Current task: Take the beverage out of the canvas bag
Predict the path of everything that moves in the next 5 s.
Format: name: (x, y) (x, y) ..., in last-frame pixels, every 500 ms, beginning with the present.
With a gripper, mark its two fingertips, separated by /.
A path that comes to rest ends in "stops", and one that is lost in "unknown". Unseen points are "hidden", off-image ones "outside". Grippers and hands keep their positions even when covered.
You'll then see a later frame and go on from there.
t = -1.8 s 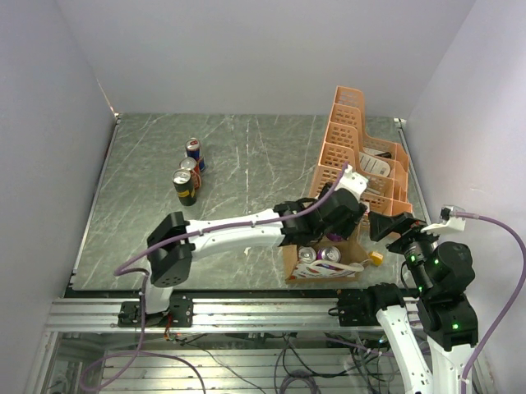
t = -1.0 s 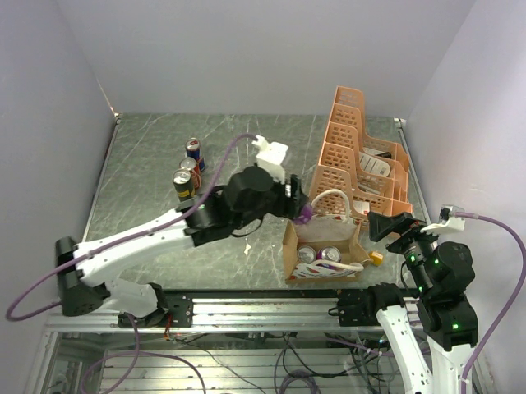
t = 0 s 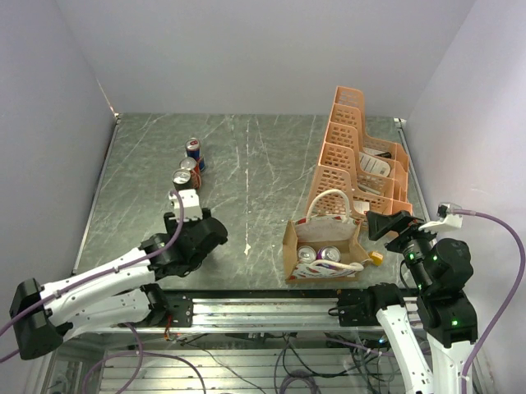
robot's left gripper: (182, 226)/(204, 223) (166, 211)/(188, 205) (168, 207)/(188, 200) (169, 206)/(188, 198) (168, 203)/(193, 190) (169, 201)/(193, 186) (218, 188)/(241, 184) (301, 215)/(321, 229) (327, 240)/(346, 262) (321, 239)/(341, 261) (323, 243)/(341, 265)
robot's right gripper: (370, 212)/(395, 219) (369, 212)/(394, 219) (369, 212)/(394, 219) (369, 212)/(394, 219) (369, 212)/(394, 219) (368, 213)/(393, 219) (344, 235)/(366, 234) (337, 266)/(352, 267) (339, 275)/(350, 276) (342, 274)/(354, 275) (347, 273)/(360, 276)

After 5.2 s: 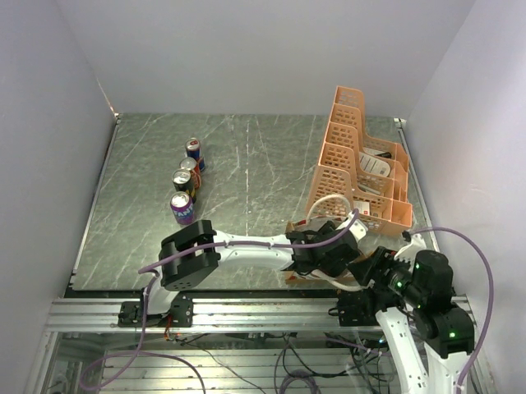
purple soda can: hidden hidden hidden (288, 209) hidden hidden hidden hidden hidden hidden (177, 230)
robot's left gripper: (324, 245)/(340, 264) (322, 243)/(337, 260) (325, 229)/(341, 247) (302, 196)/(324, 213) (233, 206)/(256, 216) (210, 225)/(232, 230) (184, 229)/(206, 225) (160, 231)/(180, 220) (161, 229)/(180, 217) (160, 230)/(183, 215) (164, 213)/(189, 197)
robot's right gripper: (350, 266)/(364, 269) (362, 242)/(381, 245) (366, 232)/(387, 236) (362, 232)/(385, 236) (361, 228)/(386, 234) stops

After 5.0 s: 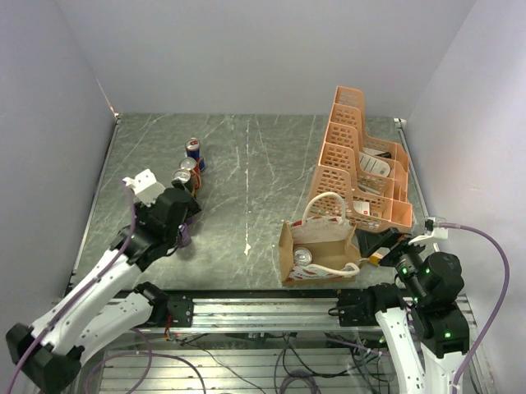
canvas bag with white handles: (321, 249) (320, 249) (320, 250) (319, 252) (317, 256) (316, 259) (316, 260) (315, 255) (314, 249) stops
robot's left gripper: (164, 212)/(189, 197) (210, 195)/(234, 192) (279, 219)/(300, 229) (311, 236)/(330, 252) (301, 245)/(320, 265) (295, 245)/(316, 266) (297, 251)/(313, 266) (300, 242)/(316, 258) (302, 225)/(320, 241) (261, 192)/(284, 205) (225, 227)/(247, 235)
robot's right gripper: (358, 229)/(384, 233) (345, 234)/(366, 232) (336, 260)/(346, 256) (337, 280)/(341, 280) (331, 286)/(335, 285) (334, 281)/(338, 280) (341, 260)/(346, 259) (345, 250)/(355, 249) (348, 242)/(373, 245) stops

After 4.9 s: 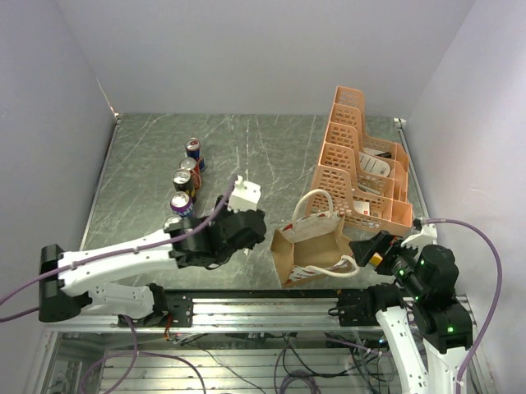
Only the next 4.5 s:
robot's left gripper: (230, 217)/(252, 225) (201, 241)/(223, 240) (164, 254)/(183, 241) (157, 251)/(175, 236) (160, 250)/(177, 235) (158, 250)/(181, 231) (162, 214)/(188, 196) (175, 160)/(208, 156) (186, 150)/(219, 159) (165, 148)/(198, 156)
robot's right gripper: (352, 242)/(377, 247) (352, 242)/(377, 246) (352, 242)/(377, 246) (352, 242)/(377, 246) (353, 242)/(378, 246) (353, 242)/(378, 246) (349, 236)/(375, 244) (358, 208)/(384, 216) (398, 162)/(435, 166) (412, 160)/(452, 165)

